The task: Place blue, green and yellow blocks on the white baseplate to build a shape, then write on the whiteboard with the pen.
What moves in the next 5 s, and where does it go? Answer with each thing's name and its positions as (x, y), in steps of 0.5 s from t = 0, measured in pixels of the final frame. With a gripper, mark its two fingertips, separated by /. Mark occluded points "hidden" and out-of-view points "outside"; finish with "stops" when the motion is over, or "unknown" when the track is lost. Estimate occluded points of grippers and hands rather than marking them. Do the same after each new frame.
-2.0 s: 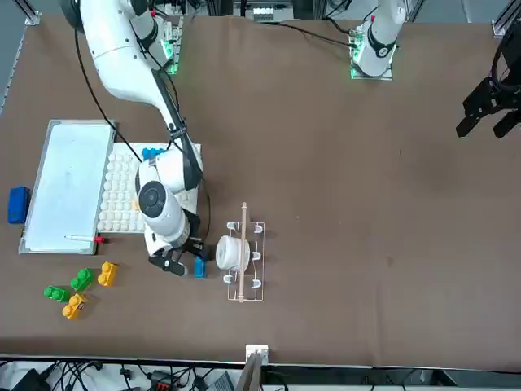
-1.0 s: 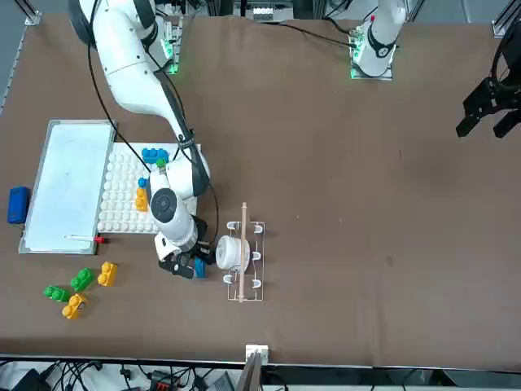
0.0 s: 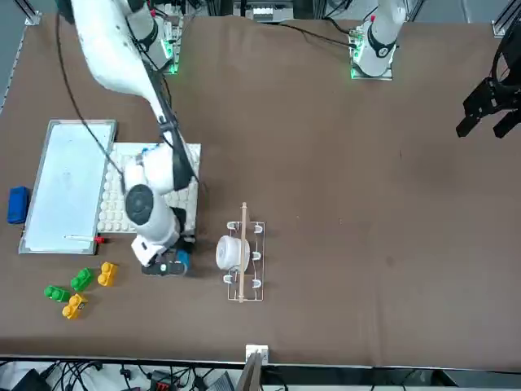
blue block: (183, 258) (160, 246) (147, 228) (145, 215) (146, 211) (147, 208) (147, 209) stops
left gripper: (180, 270)/(188, 254) (155, 252)/(164, 239) (142, 233)/(149, 220) (141, 220)/(147, 208) (142, 218)/(147, 205) (144, 216)/(147, 203) (144, 217)/(147, 204) stops

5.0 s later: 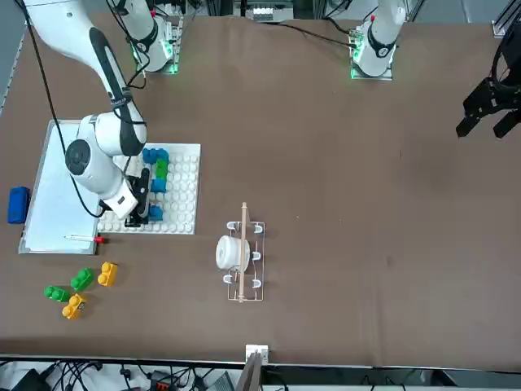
left gripper: (146, 221)/(147, 208) (147, 222)/(148, 209) (147, 222)/(148, 209) (147, 222)/(148, 209) (147, 222)/(148, 209) (147, 224)/(148, 208) (146, 226)/(149, 205) (146, 228)/(151, 203) (147, 230)/(152, 202) (144, 229)/(151, 200) (132, 222)/(144, 193)

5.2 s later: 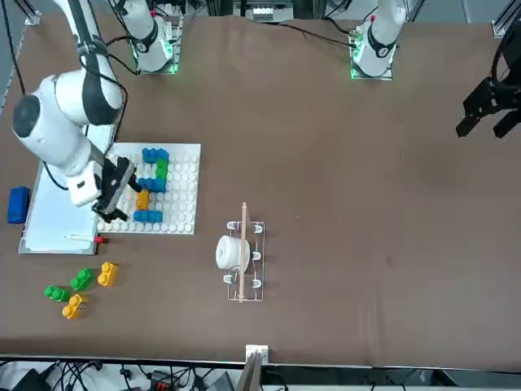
left gripper: (125, 218)/(140, 190) (104, 221)/(122, 196) (82, 224)/(104, 203) (61, 227)/(85, 209) (61, 235)/(82, 213) (70, 238)/(83, 211) (75, 244)/(85, 215) (76, 252)/(85, 224) (80, 255)/(87, 227) (83, 255)/(90, 228) (85, 254)/(92, 228)

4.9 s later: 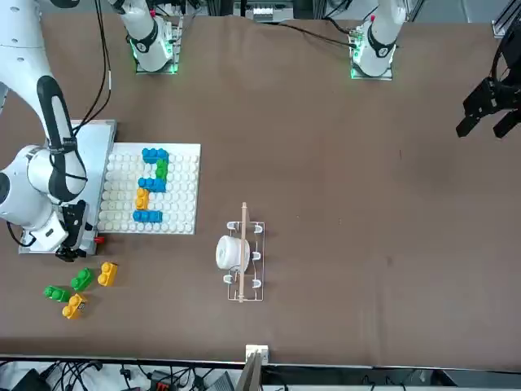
white pen with red end: (85, 238) (85, 238) (84, 241) (84, 240) (77, 235) (69, 231) (65, 196) (68, 177) (66, 168) (64, 159) (63, 158)
left gripper: (85, 255)/(91, 228) (87, 253)/(94, 230) (90, 248)/(92, 236) (90, 248)/(92, 237) (82, 243)/(85, 233) (75, 238)/(78, 228) (71, 205)/(75, 195) (75, 188)/(79, 178) (73, 180)/(75, 169) (72, 171)/(72, 160) (71, 169)/(71, 159)

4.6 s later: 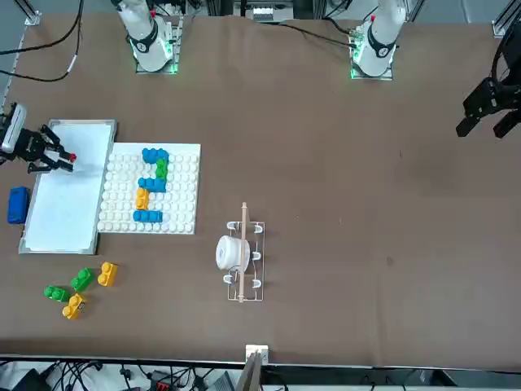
white pen with red end: (64, 157) (63, 158) (62, 159) (65, 163) (70, 169) (75, 174) (81, 185) (77, 194) (71, 189) (64, 184) (66, 171)
left gripper: (72, 169)/(71, 158) (71, 169)/(71, 159) (70, 170)/(71, 159) (73, 173)/(74, 163) (78, 179)/(80, 169) (83, 185)/(85, 175) (88, 195)/(89, 185) (85, 204)/(86, 194) (78, 200)/(79, 190) (71, 195)/(72, 186) (73, 181)/(75, 171)

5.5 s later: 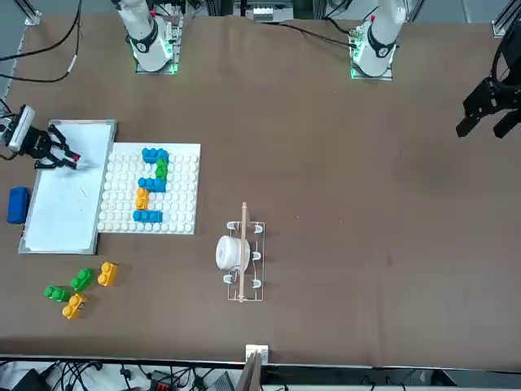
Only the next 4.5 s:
white pen with red end: (68, 158) (73, 162) (79, 166) (80, 170) (78, 174) (76, 176) (74, 178) (76, 182) (79, 186) (81, 189)
left gripper: (76, 167)/(78, 157) (81, 171)/(83, 161) (86, 174)/(89, 166) (88, 179)/(90, 170) (86, 183)/(87, 174) (83, 185)/(85, 176) (81, 188)/(84, 179) (82, 191)/(85, 182) (85, 196)/(86, 186) (86, 199)/(88, 189)

